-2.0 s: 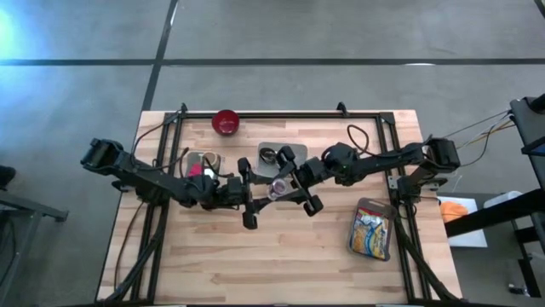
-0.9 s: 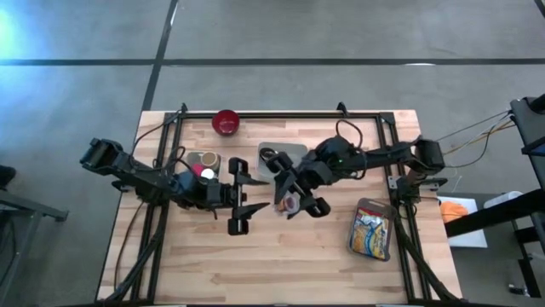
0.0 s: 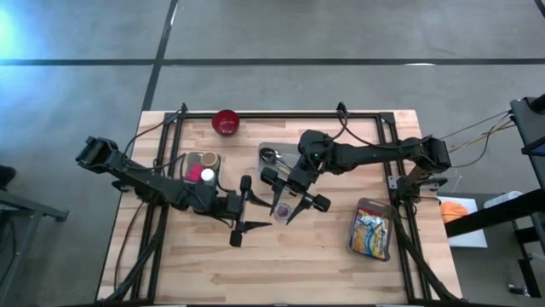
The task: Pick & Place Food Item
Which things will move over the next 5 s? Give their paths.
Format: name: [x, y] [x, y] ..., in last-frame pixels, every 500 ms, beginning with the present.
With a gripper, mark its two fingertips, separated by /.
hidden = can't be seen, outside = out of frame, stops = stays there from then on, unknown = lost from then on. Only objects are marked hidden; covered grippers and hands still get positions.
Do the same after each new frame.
small clear spice jar: [282, 212] [291, 217] [272, 205] [263, 194] [260, 193] [260, 193] [261, 194] [260, 197] stops
robot's left gripper: [274, 209]/[272, 225] [272, 219]/[267, 236] [267, 216]/[264, 232] [256, 198]/[258, 214] [255, 190]/[258, 206] [257, 186]/[261, 202] [258, 185]/[262, 209] [259, 186]/[263, 211] [263, 187]/[266, 213] [265, 195]/[265, 219] [264, 189]/[266, 211]
robot's right gripper: [285, 223]/[272, 216] [295, 228]/[282, 223] [277, 218]/[267, 210] [260, 203]/[253, 192] [257, 203]/[251, 192] [259, 205]/[252, 194] [260, 207]/[253, 196] [259, 206]/[252, 195] [258, 210]/[250, 199] stops

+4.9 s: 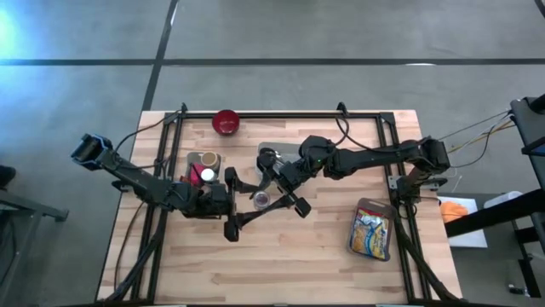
small clear spice jar: [261, 200] [261, 201] [261, 202] [260, 202] [261, 202] [256, 200] [252, 199] [241, 188] [217, 182] hidden hidden
robot's left gripper: [264, 189]/[266, 212] [265, 188]/[266, 211] [266, 197]/[266, 212] [266, 198]/[266, 211] [264, 201]/[264, 213] [255, 199]/[255, 210] [253, 197]/[254, 207] [240, 188]/[244, 197] [210, 178]/[216, 186] [190, 183]/[197, 191] [187, 190]/[194, 197]
robot's right gripper: [261, 212]/[252, 201] [261, 213]/[252, 201] [259, 216]/[250, 205] [260, 217]/[250, 207] [262, 220]/[249, 206] [263, 215]/[251, 201] [262, 214]/[251, 200] [258, 202]/[254, 196] [265, 200]/[265, 199] [270, 201]/[270, 201] [270, 200]/[270, 200]

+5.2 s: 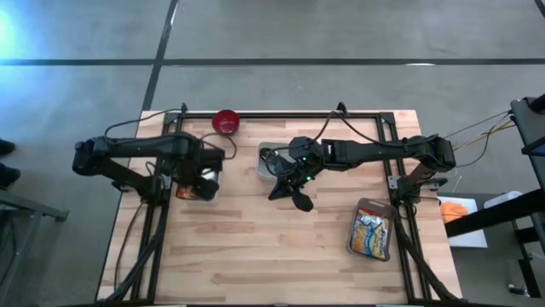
robot's left gripper: [187, 188]/[196, 194] [180, 191]/[189, 195] [185, 191]/[193, 195] [183, 196]/[192, 199] [183, 196]/[191, 201] [186, 194]/[193, 199] [186, 194]/[193, 199] [183, 191]/[195, 199] [183, 189]/[194, 197] [198, 173]/[208, 179] [206, 166]/[208, 168]

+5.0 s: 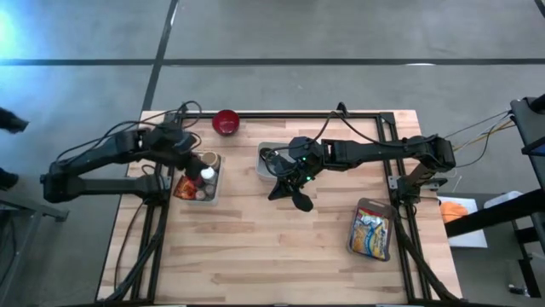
robot's left gripper: [206, 166]/[208, 168] [219, 159]/[219, 160] [216, 171]/[216, 173] [223, 179]/[223, 181] [226, 186]/[226, 187] [227, 190]/[227, 191] [227, 191]/[226, 192] [227, 187]/[227, 188] [226, 184]/[226, 186] [225, 189]/[225, 191] [225, 190]/[225, 192]
robot's right gripper: [269, 200]/[269, 200] [267, 194]/[267, 194] [308, 172]/[308, 172] [344, 178]/[344, 178] [356, 184]/[356, 184] [354, 189]/[354, 189] [355, 208]/[355, 208] [347, 202]/[347, 202] [342, 196]/[342, 196] stops

